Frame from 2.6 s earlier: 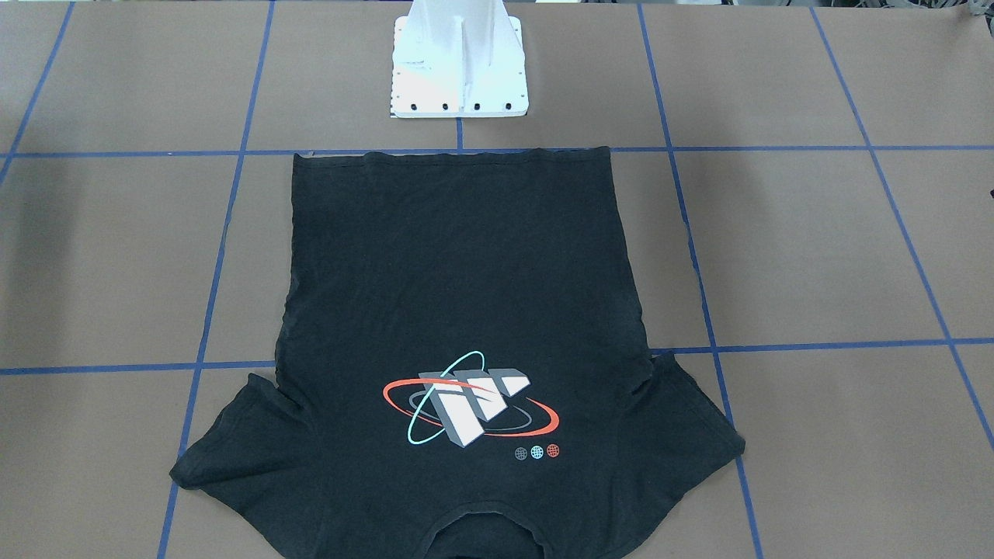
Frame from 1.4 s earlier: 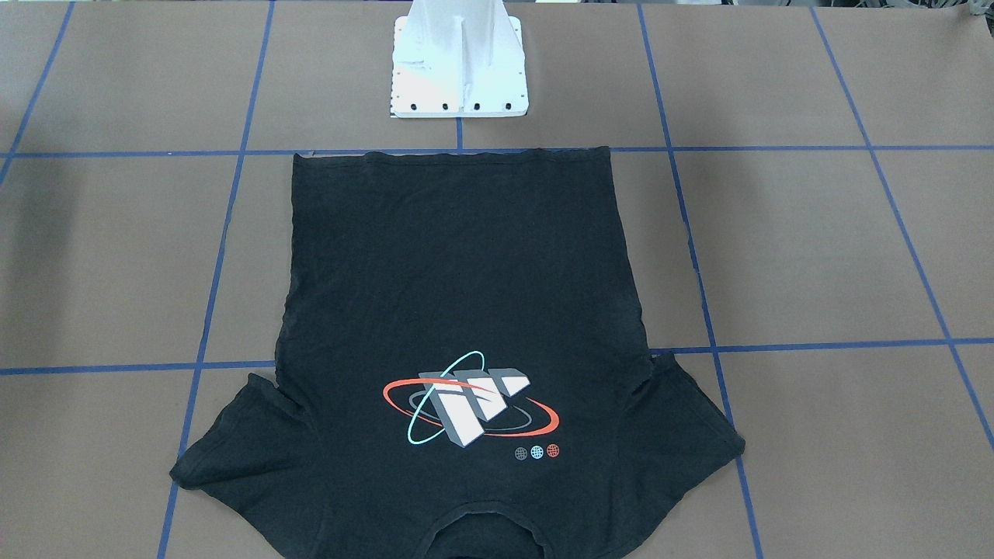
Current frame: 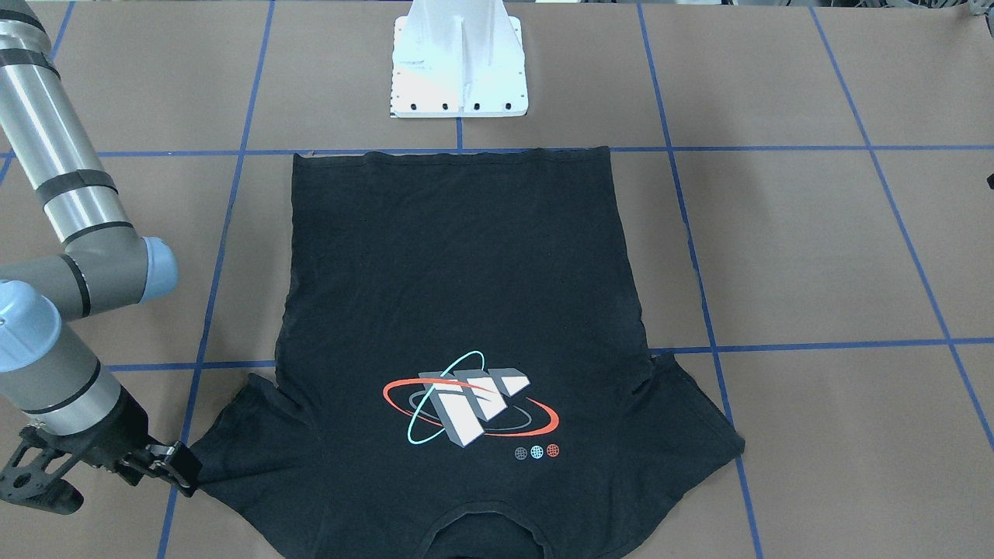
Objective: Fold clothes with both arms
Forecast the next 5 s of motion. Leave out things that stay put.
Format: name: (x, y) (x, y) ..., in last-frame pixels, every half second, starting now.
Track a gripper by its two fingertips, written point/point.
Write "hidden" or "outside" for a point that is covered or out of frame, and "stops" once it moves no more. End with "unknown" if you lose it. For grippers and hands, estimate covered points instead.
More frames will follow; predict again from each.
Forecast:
robot's left gripper: outside/(991, 187) outside/(991, 186) outside/(986, 184) outside/(985, 183) outside/(985, 183) outside/(984, 184) outside/(985, 185) outside/(965, 196) (913, 309)/(856, 287) (831, 387)/(774, 370) (795, 415)/(747, 404)
robot's right gripper: (189, 485)/(137, 475) (202, 493)/(154, 482) (195, 478)/(150, 467) (193, 473)/(159, 465) (187, 472)/(186, 472) (255, 432)/(255, 432) (336, 412)/(336, 412) (366, 424)/(365, 424) (428, 409)/(391, 398) (410, 355)/(359, 343) (398, 343)/(348, 332)

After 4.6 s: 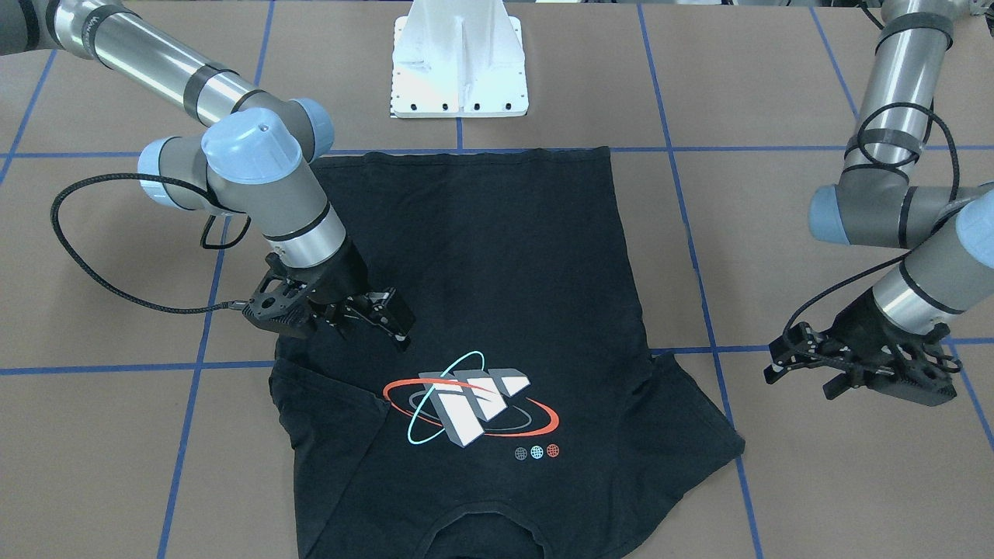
robot's left gripper: (825, 391)/(770, 375) (791, 418)/(743, 407) (757, 433)/(717, 426) (748, 441)/(720, 437) (748, 443)/(723, 440) (741, 442)/(721, 439) (733, 443)/(733, 443) (695, 422)/(695, 422) (605, 422)/(605, 422) (570, 432)/(568, 432) (570, 420)/(542, 421)
robot's right gripper: (406, 351)/(356, 339) (397, 343)/(347, 332) (390, 341)/(341, 331) (383, 337)/(334, 327) stops

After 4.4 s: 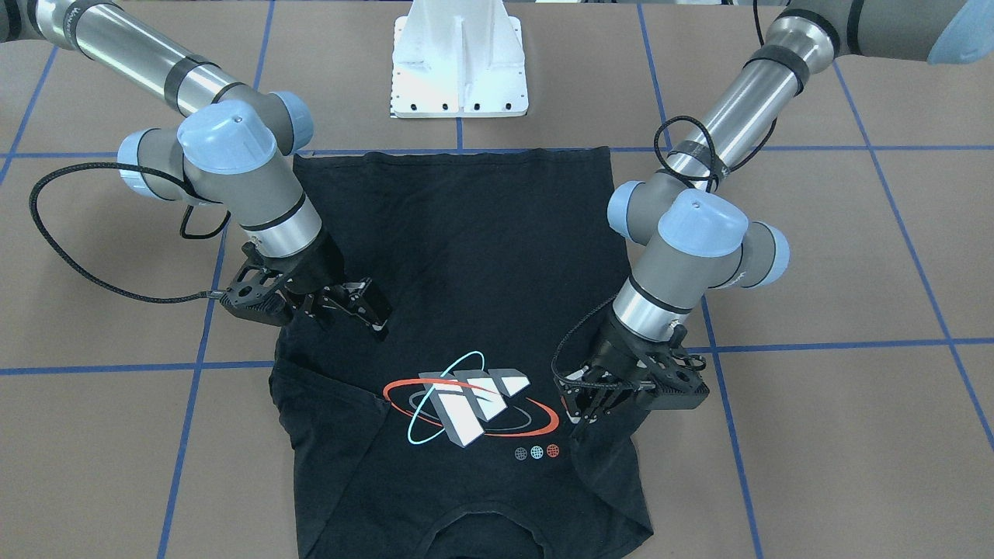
robot's left gripper: (572, 432)/(572, 432) (569, 425)/(548, 426) (581, 362)/(546, 357) (591, 311)/(553, 299) (594, 298)/(554, 283) (594, 297)/(554, 282) (596, 298)/(556, 283) (597, 301)/(558, 288) (597, 302)/(558, 289) (597, 303)/(558, 290) (589, 290)/(549, 279)
robot's right gripper: (382, 338)/(333, 328) (381, 337)/(333, 327) (361, 299)/(317, 288) (316, 227)/(281, 211) (313, 187)/(288, 171) (311, 174)/(287, 159) (311, 168)/(289, 154) (307, 164)/(290, 153) (303, 161)/(296, 156) (300, 160)/(294, 156) (295, 154)/(295, 154)

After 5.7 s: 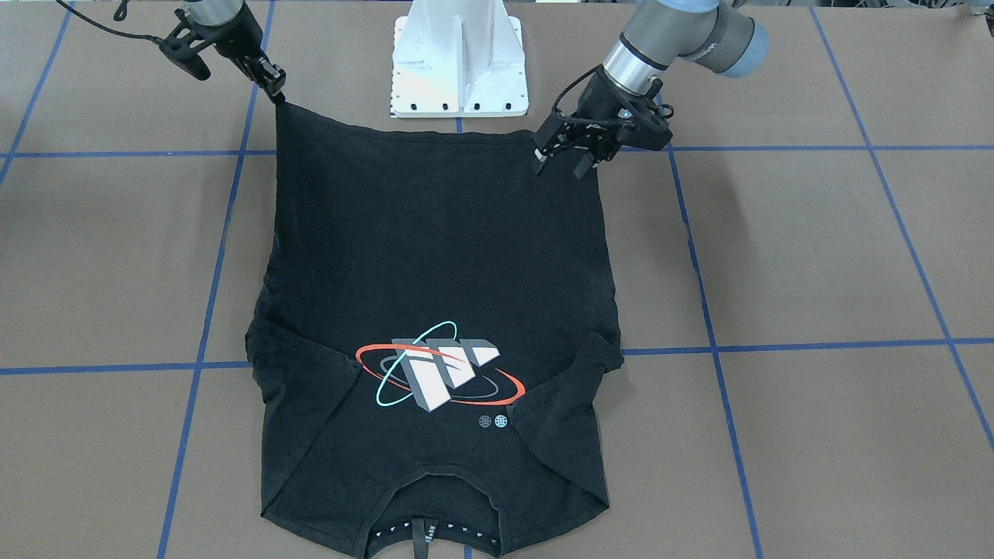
robot's left gripper: (573, 181)/(533, 175) (590, 141)/(556, 144) (600, 136)/(570, 142) (598, 137)/(572, 143) (595, 137)/(572, 142) (594, 135)/(573, 140) (586, 136)/(578, 139) (581, 127)/(580, 127) (572, 89)/(571, 90) (570, 96)/(569, 96) (609, 184)/(608, 184)
robot's right gripper: (280, 104)/(280, 104) (285, 95)/(285, 95) (285, 94)/(285, 94) (285, 95)/(285, 95) (284, 95)/(284, 95) (284, 96)/(284, 96) (284, 96)/(284, 96) (283, 96)/(283, 96) (278, 84)/(278, 84) (265, 109)/(265, 109) (234, 195)/(234, 195)

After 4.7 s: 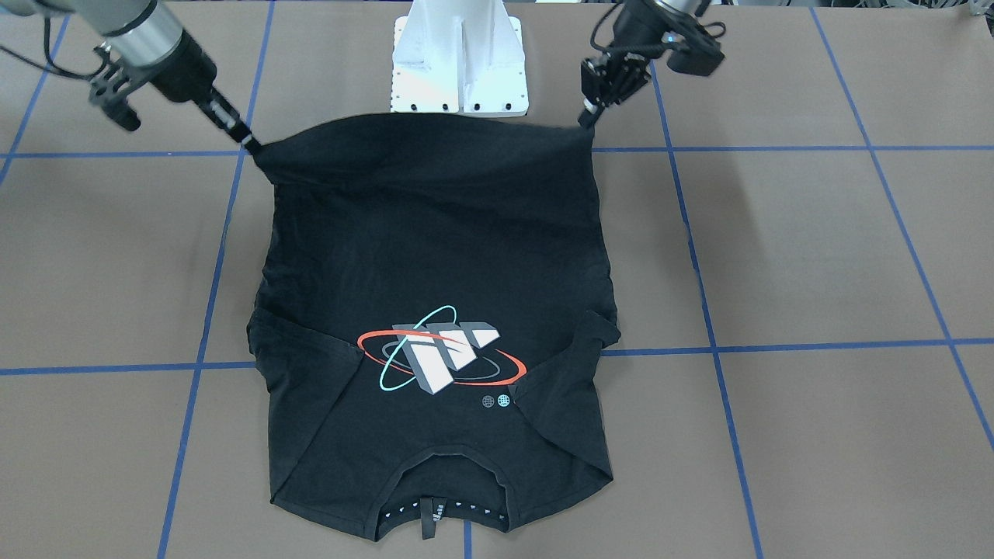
black printed T-shirt: (436, 323) (438, 345) (440, 368) (442, 390) stops
robot's left gripper: (582, 124)/(582, 124) (626, 219)/(625, 219) (659, 280)/(658, 280) (672, 356)/(671, 357) (674, 401)/(673, 402) (680, 422)/(672, 424) (693, 423)/(666, 430) (692, 420)/(665, 427) stops
robot's right gripper: (259, 145)/(259, 145) (210, 223)/(210, 223) (176, 292)/(176, 292) (184, 367)/(184, 367) (210, 415)/(210, 415) (227, 430)/(221, 426) (252, 439)/(220, 413) (260, 355)/(233, 327) (284, 324)/(261, 301) (292, 318)/(270, 298) (274, 303)/(274, 302)

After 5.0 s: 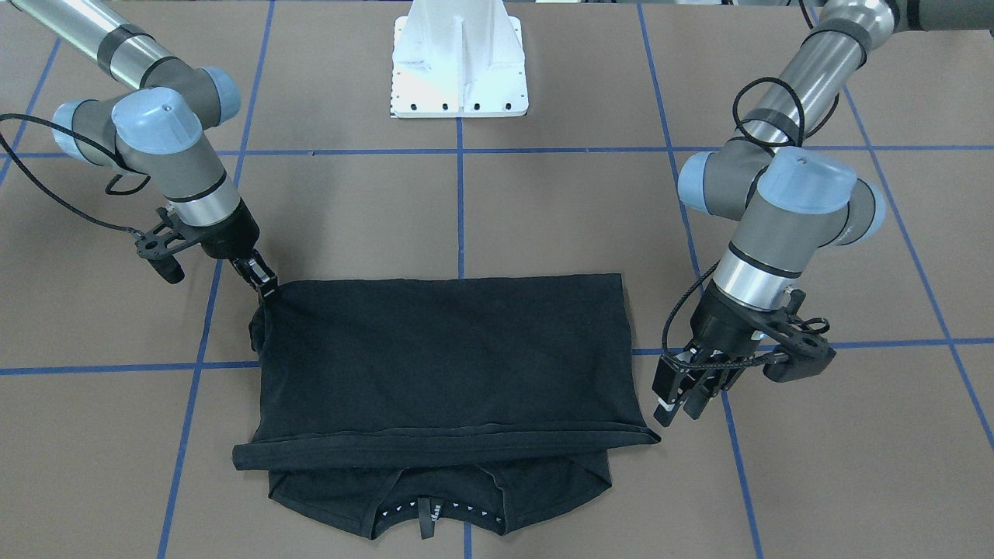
black printed T-shirt: (443, 396) (413, 337) (383, 279) (375, 261) (375, 260) (376, 258) (376, 258) (385, 264) (400, 281) (426, 320) (452, 359)
robot's left gripper: (689, 415)/(662, 421) (687, 413)/(660, 419) (679, 402)/(651, 407) (659, 374)/(631, 376) (593, 304)/(564, 305) (578, 268)/(551, 271) (571, 266)/(553, 268) (561, 268)/(560, 268) (590, 305)/(590, 305) (604, 424)/(604, 424) (596, 499)/(596, 499)
robot's right gripper: (275, 304)/(274, 303) (261, 254)/(260, 253) (303, 135)/(302, 135) (341, 70)/(320, 63) (337, 95)/(302, 80) (332, 112)/(297, 97) (330, 114)/(296, 99) (329, 115)/(295, 100) (324, 118)/(290, 102) (309, 124)/(276, 105) (308, 136)/(277, 117)

